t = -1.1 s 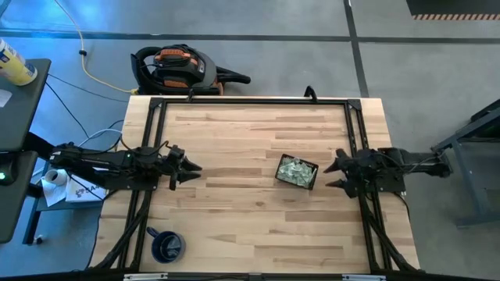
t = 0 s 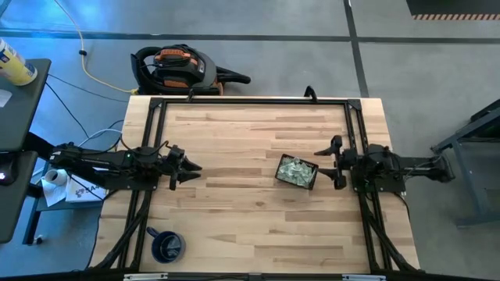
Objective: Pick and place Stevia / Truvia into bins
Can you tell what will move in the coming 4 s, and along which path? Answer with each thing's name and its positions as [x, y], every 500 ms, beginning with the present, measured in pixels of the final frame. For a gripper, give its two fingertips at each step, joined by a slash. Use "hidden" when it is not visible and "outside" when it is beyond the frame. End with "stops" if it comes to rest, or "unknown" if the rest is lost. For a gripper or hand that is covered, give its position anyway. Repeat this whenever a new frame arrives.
robot's left gripper: [202, 169]/[201, 176] [202, 169]/[201, 176] [202, 169]/[201, 176] [199, 162]/[197, 170] [198, 154]/[198, 165] stops

